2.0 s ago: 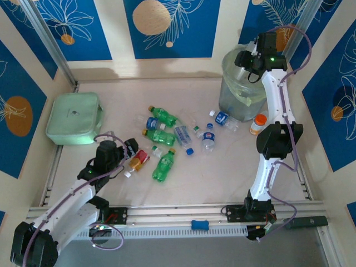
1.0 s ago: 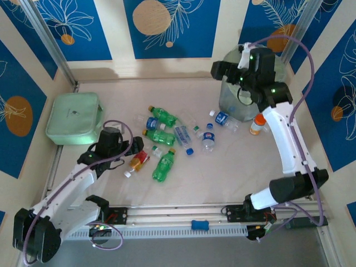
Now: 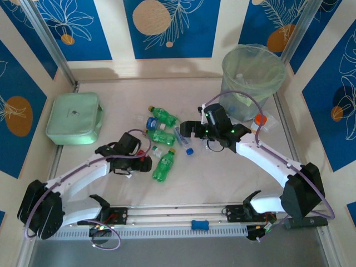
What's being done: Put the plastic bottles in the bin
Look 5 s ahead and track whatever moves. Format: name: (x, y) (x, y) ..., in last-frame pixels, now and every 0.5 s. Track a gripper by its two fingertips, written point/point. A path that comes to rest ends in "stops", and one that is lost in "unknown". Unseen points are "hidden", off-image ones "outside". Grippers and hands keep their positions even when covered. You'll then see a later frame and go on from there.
orange drink bottle with red label: (138, 161) (140, 162) (142, 160) (144, 153) (149, 143) (153, 142) (160, 140) (187, 116) (215, 92) (237, 78) (249, 73)
robot's left gripper: (129, 164)/(148, 165) (132, 165)/(148, 168) (137, 165)/(146, 167) (138, 155)/(147, 156) (146, 146)/(155, 147) (151, 146)/(159, 148) (148, 145)/(163, 148) (125, 151)/(144, 147) (131, 156)/(150, 153) (140, 153)/(158, 151) (138, 149)/(156, 146)
robot's right gripper: (183, 129)/(201, 129) (181, 129)/(199, 129) (179, 130)/(197, 131) (171, 130)/(187, 130) (154, 135)/(166, 134) (150, 136)/(159, 135) (153, 134)/(160, 134) (185, 112)/(193, 113) (228, 64)/(238, 66) (255, 46)/(267, 49) (247, 66)/(258, 68)

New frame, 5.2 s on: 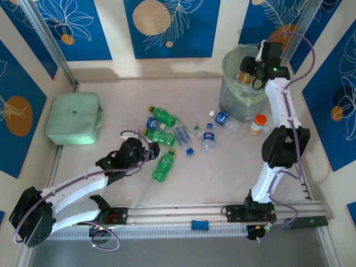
orange drink bottle with red label: (247, 75) (243, 83) hidden hidden hidden hidden hidden hidden hidden hidden hidden
green bottle with yellow cap: (164, 166) (164, 166) (164, 166) (164, 166) (165, 166) (167, 164) (174, 154) (183, 144) (194, 136) (194, 137) (215, 107)
robot's left gripper: (137, 148)/(155, 145) (137, 148)/(155, 146) (140, 150)/(159, 150) (144, 156)/(162, 158) (151, 167)/(168, 172) (157, 170)/(168, 176) (161, 167)/(169, 171) (178, 148)/(186, 152) (190, 142)/(198, 146) (188, 141)/(200, 147) (166, 138)/(185, 142)
robot's right gripper: (246, 65)/(258, 68) (243, 56)/(260, 60) (212, 93)/(228, 97) (196, 124)/(211, 129) (191, 124)/(206, 130) (190, 123)/(206, 129) (188, 124)/(203, 129) (186, 126)/(200, 131) (188, 127)/(197, 131) (189, 127)/(197, 130) (203, 117)/(212, 121)

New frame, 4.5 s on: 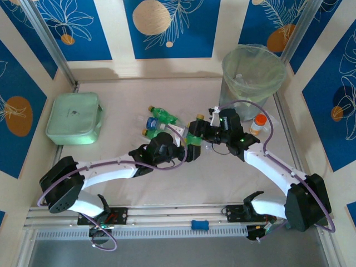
green bottle with yellow cap: (194, 137) (215, 107) (236, 77) (245, 67) (246, 69) (245, 84) stops
robot's left gripper: (188, 141)/(200, 147) (167, 138)/(185, 142) (146, 147)/(164, 145) (145, 146)/(164, 144) (145, 147)/(164, 145) (145, 147)/(164, 145) (144, 146)/(163, 144) (144, 146)/(162, 144) (143, 144)/(161, 142) stops
robot's right gripper: (189, 127)/(197, 130) (203, 117)/(211, 121) (233, 73)/(244, 76) (247, 46)/(259, 49) (242, 58)/(256, 62) (242, 56)/(260, 61) (211, 104)/(228, 105) (211, 119)/(229, 118) (211, 116)/(229, 113) (209, 121)/(227, 119) (208, 120)/(226, 118)

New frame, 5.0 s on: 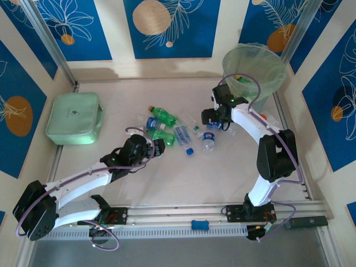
blue-label bottle with white cap: (222, 124) (223, 124) (223, 123) (226, 122) (224, 122) (221, 123) (218, 118) (214, 90) (238, 57) (251, 56) (245, 69)
robot's left gripper: (142, 144)/(160, 141) (141, 144)/(160, 141) (141, 145)/(159, 142) (140, 145)/(159, 142) (140, 144)/(158, 142) (140, 144)/(159, 142) (140, 144)/(158, 142) (124, 142)/(142, 137) (120, 146)/(137, 139) (127, 147)/(144, 142) (128, 148)/(144, 142)
robot's right gripper: (208, 120)/(227, 118) (217, 124)/(234, 121) (213, 130)/(228, 126) (219, 122)/(235, 116) (220, 123)/(234, 115) (217, 130)/(229, 124) (217, 126)/(226, 122) (204, 99)/(214, 96) (234, 61)/(245, 62) (244, 60)/(254, 63) (241, 60)/(255, 67)

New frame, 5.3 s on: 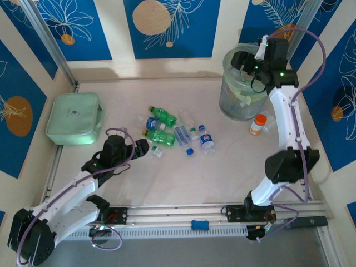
Pepsi bottle with blue cap: (206, 141) (206, 141) (206, 141) (206, 141) (214, 128) (232, 99) (251, 71) (254, 57) (244, 63) (241, 67) (241, 67)
robot's left gripper: (128, 148)/(145, 142) (134, 147)/(150, 141) (143, 146)/(158, 141) (148, 149)/(164, 145) (147, 147)/(163, 142) (149, 142)/(165, 137) (156, 146)/(172, 142) (154, 145)/(171, 143) (148, 147)/(165, 144) (153, 145)/(171, 144) (171, 143)/(189, 144)
robot's right gripper: (236, 60)/(252, 65) (207, 104)/(224, 106) (202, 136)/(219, 136) (202, 146)/(214, 143) (204, 146)/(214, 144) (213, 115)/(222, 116) (253, 70)/(260, 74) (253, 54)/(259, 59) (237, 58)/(246, 67) (241, 62)/(254, 71) (218, 105)/(234, 111)

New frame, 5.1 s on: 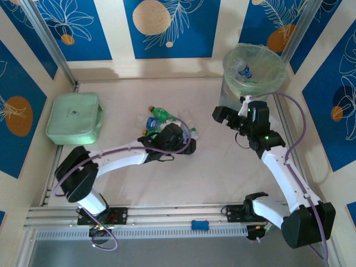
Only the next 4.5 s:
clear water bottle with blue cap: (183, 137) (183, 137) (184, 136) (184, 135) (182, 133) (181, 131) (182, 130) (184, 129) (184, 129) (200, 115)
green bottle with yellow cap: (160, 137) (160, 137) (155, 135) (152, 134) stops
robot's left gripper: (174, 143)/(192, 144) (177, 139)/(197, 141) (172, 137)/(190, 138) (171, 137)/(187, 138) (171, 139)/(182, 139) (174, 134)/(184, 135) (175, 134)/(184, 136) (178, 133)/(187, 135) (175, 133)/(189, 137) (157, 132)/(176, 134)
robot's right gripper: (216, 110)/(232, 116) (219, 119)/(235, 125) (219, 119)/(235, 126) (220, 119)/(236, 126) (219, 119)/(235, 125) (200, 120)/(214, 125) (184, 120)/(196, 124) (179, 123)/(188, 127) (181, 123)/(187, 126) (199, 111)/(206, 113)

